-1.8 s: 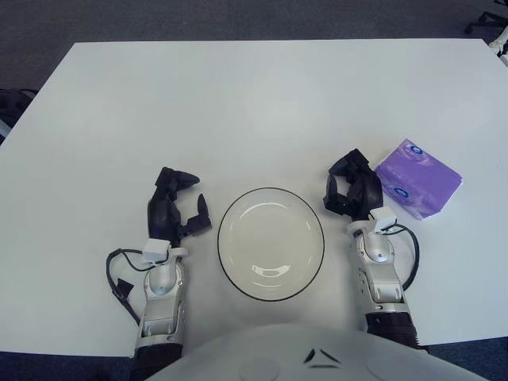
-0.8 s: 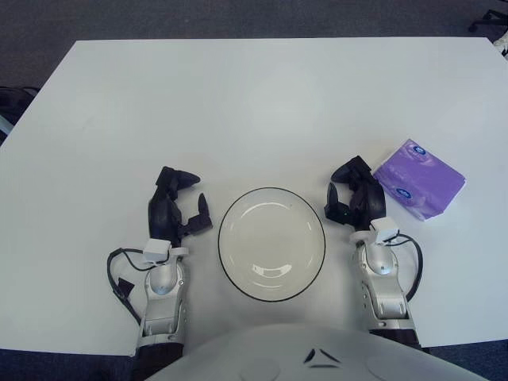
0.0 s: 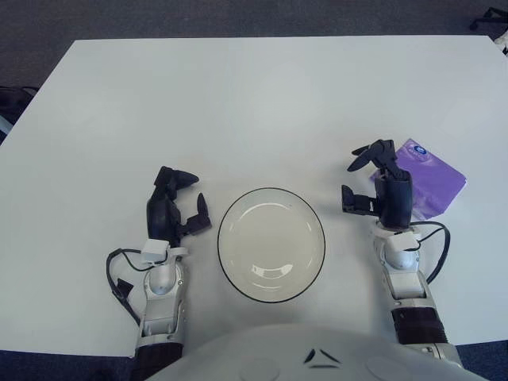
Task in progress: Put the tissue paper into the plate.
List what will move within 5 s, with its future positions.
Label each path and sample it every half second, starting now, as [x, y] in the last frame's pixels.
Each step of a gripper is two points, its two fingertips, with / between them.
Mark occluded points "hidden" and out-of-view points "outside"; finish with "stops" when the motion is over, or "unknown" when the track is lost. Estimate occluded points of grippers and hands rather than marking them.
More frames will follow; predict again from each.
right gripper: [343, 186]/[348, 170] [386, 148]/[393, 131] [452, 133]/[466, 89] [466, 126]/[483, 82] [480, 120]/[501, 76] [486, 117]/[506, 73] [486, 117]/[506, 72] [485, 117]/[506, 72] [483, 116]/[506, 70] stops

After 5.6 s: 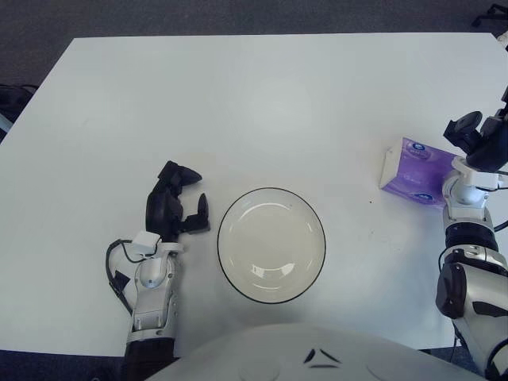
right gripper: [479, 112]/[506, 66] [479, 112]/[506, 66] [479, 112]/[506, 66] [431, 118]/[456, 55] [383, 158]/[376, 102] [380, 172]/[358, 119] [389, 174]/[362, 117] [401, 167]/[376, 96] [416, 157]/[397, 76] [412, 154]/[394, 72] [406, 151]/[386, 68]

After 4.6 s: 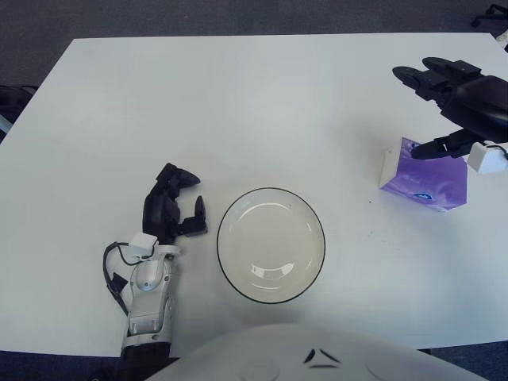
purple tissue pack: [425, 175] [425, 175] [425, 175] [425, 175] [425, 175] [425, 175] [423, 174] [421, 173] [417, 165] [411, 154] [407, 145]
left gripper: [199, 196]/[200, 182] [198, 196]/[198, 182] [198, 198]/[199, 183] [196, 198]/[198, 183] [196, 198]/[197, 184] [195, 199]/[197, 186] [195, 200]/[196, 186] [195, 200]/[195, 186] [193, 202]/[194, 188] [192, 204]/[193, 190] [190, 206]/[191, 192]
right gripper: [411, 153]/[393, 71] [405, 150]/[384, 67] [401, 158]/[376, 82] [408, 167]/[379, 94] [416, 185]/[385, 112] [420, 199]/[390, 125] [416, 209]/[390, 134] [411, 219]/[390, 144] [402, 207]/[391, 135] [391, 189]/[391, 122] [381, 173]/[390, 110]

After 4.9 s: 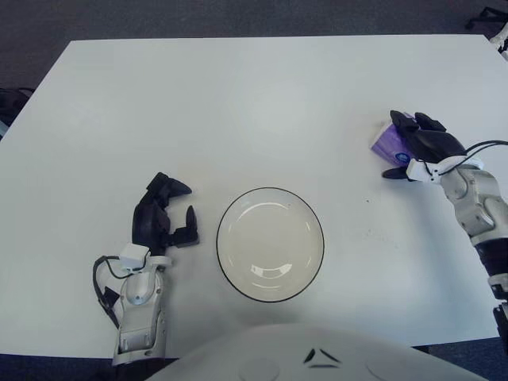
purple tissue pack: [407, 146] [404, 143] [402, 141] [399, 141] [397, 141] [395, 141] [384, 146] [372, 141] [365, 140] stops
right gripper: [382, 175]/[391, 111] [376, 166]/[390, 107] [371, 158]/[387, 106] [373, 154]/[383, 109] [374, 152]/[380, 112] [376, 149]/[377, 115] [365, 153]/[362, 127] [356, 147]/[352, 125] [356, 135]/[355, 116] [356, 126]/[357, 108] [355, 121]/[356, 102]

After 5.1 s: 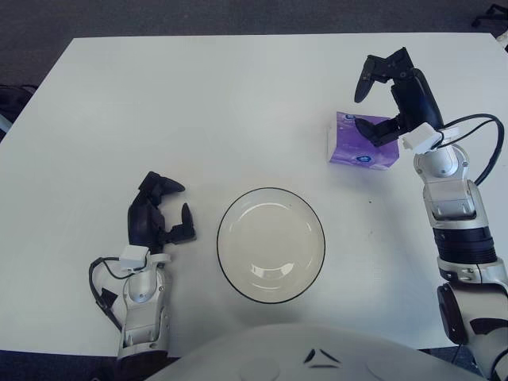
purple tissue pack: [364, 141] [364, 141] [364, 141] [364, 141] [360, 138] [346, 129] [340, 130] [339, 131] [339, 131] [341, 132] [343, 132]
right gripper: [355, 120]/[356, 102] [357, 152]/[338, 106] [374, 161]/[350, 96] [378, 160]/[352, 96] [372, 157]/[351, 99] [338, 157]/[324, 99] [330, 157]/[320, 100] [328, 158]/[318, 101] [328, 156]/[318, 105] [331, 154]/[320, 110] [334, 153]/[323, 110]

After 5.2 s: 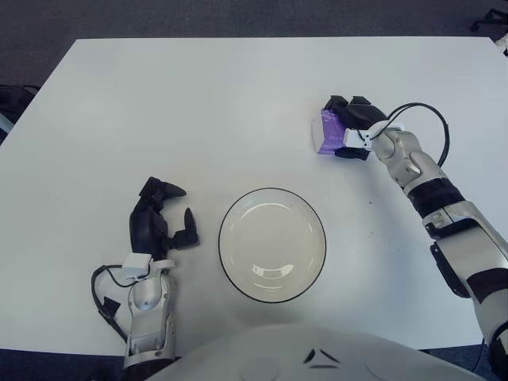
purple tissue pack: [344, 133] [349, 139] [353, 107] [335, 120] [311, 145] [295, 178] [289, 207] [284, 211] [275, 217] [271, 227] [273, 230]
right gripper: [335, 152]/[324, 110] [343, 158]/[331, 114] [347, 135]/[341, 78] [340, 150]/[315, 89] [329, 176]/[281, 115] [323, 203]/[258, 155] [320, 222]/[251, 197] [314, 233]/[246, 199] [312, 239]/[238, 181] [318, 242]/[233, 172] [322, 244]/[233, 172]

